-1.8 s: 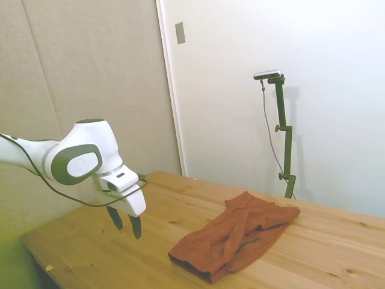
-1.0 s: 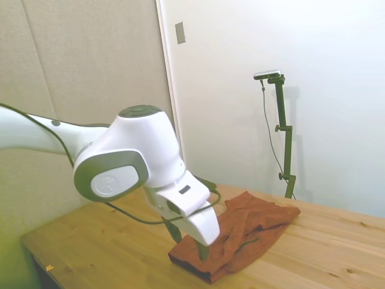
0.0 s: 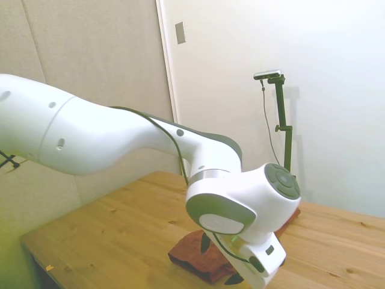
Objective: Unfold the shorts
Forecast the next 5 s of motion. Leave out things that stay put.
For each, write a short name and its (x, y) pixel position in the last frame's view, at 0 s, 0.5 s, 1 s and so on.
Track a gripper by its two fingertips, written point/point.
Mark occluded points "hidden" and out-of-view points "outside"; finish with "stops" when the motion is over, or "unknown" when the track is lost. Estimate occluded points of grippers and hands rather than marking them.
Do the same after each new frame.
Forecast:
rust-red shorts: (233, 235) (233, 235) (233, 235) (233, 235) (233, 235) (233, 235) (230, 237) (227, 239) (224, 240) (221, 237) (218, 236)
gripper: (227, 281)/(206, 253) (221, 271)/(200, 246) (214, 276)/(193, 251) (217, 277)/(201, 258) (214, 273)/(206, 263) (210, 269)/(210, 269) (204, 255)/(204, 255) (187, 248)/(187, 248) (183, 238)/(183, 238) (169, 217)/(169, 217) (156, 214)/(155, 214)

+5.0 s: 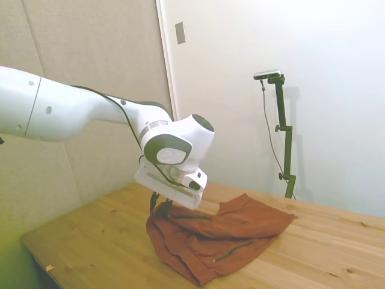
gripper: (156, 214)/(155, 214) (169, 204)/(159, 199) (247, 211)/(228, 201) (268, 228)/(252, 216) (271, 237)/(257, 224) (267, 235)/(257, 225) (263, 231)/(258, 227) (253, 219)/(253, 219) (230, 179)/(230, 179) (206, 177)/(206, 177) (187, 176)/(185, 176)

